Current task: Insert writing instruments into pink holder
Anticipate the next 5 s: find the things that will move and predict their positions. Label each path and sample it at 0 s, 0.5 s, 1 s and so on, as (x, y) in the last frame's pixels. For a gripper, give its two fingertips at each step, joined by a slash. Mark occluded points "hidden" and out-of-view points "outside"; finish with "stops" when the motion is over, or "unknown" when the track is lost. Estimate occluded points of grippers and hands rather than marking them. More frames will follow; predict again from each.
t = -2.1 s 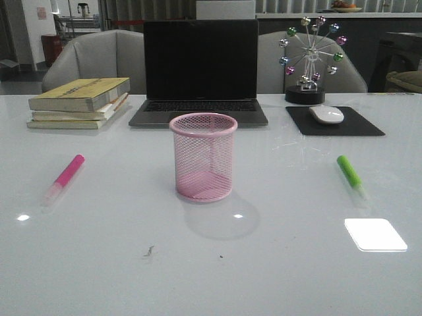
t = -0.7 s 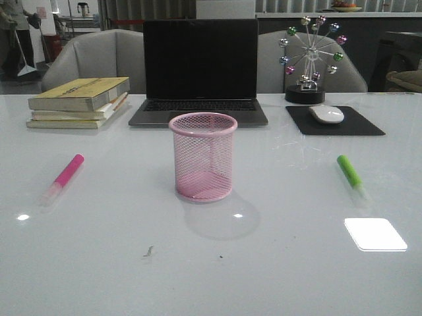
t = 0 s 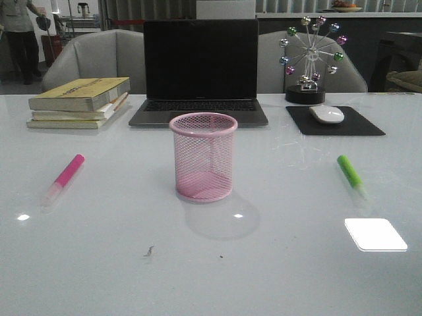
green highlighter pen: (353, 178) (353, 178) (353, 178) (353, 178) (353, 178) (357, 176) (346, 142) (310, 57) (226, 42) (220, 89) (210, 125)
robot's left gripper: outside outside outside/(23, 33) outside/(26, 34) outside/(26, 38) outside/(26, 39) outside/(26, 39) outside/(26, 39) outside/(26, 39) outside/(25, 44) outside/(25, 44)
robot's right gripper: outside outside (411, 90)/outside (358, 157)/(397, 159) (350, 178)/(386, 181) (358, 189)/(382, 191) (359, 184)/(378, 185) (306, 62)/(324, 63) (222, 41)/(241, 42) (214, 102)/(231, 101) (210, 115)/(235, 114)

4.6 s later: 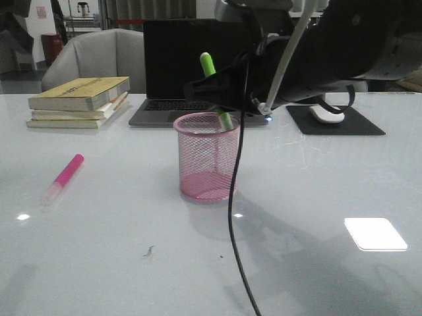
green highlighter pen: (219, 100) (207, 133) (205, 146) (209, 146) (213, 146) stops
pink highlighter pen: (63, 179) (63, 179) (63, 179) (63, 179) (63, 179) (63, 179) (63, 179) (63, 179) (63, 178) (81, 154) (164, 59)
robot's left gripper: outside/(25, 44) outside/(25, 44) outside/(25, 45) outside/(24, 46) (5, 44)/(36, 45) (40, 69)/(67, 71) (62, 121)/(86, 122) (63, 166)/(87, 167) (66, 176)/(82, 177) (88, 149)/(100, 149) (170, 25)/(182, 24)
robot's right gripper: (214, 104)/(231, 103) (209, 116)/(237, 114) (285, 58)/(316, 57) outside outside outside stops

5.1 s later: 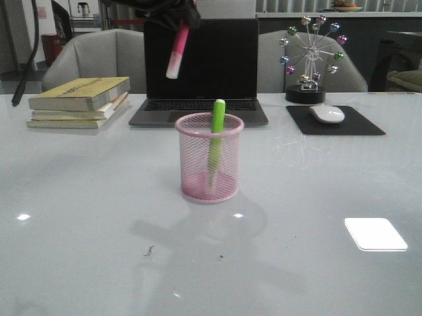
green highlighter pen: (215, 146) (215, 146) (215, 146) (212, 145) (209, 143) stops
pink highlighter pen: (181, 39) (221, 52) (221, 87) (219, 109) (218, 132) (217, 145) stops
robot's left gripper: (185, 25)/(196, 23) (222, 34)/(235, 29) (222, 67)/(235, 63) (216, 80)/(233, 76) (191, 6)/(215, 2) outside outside outside stops

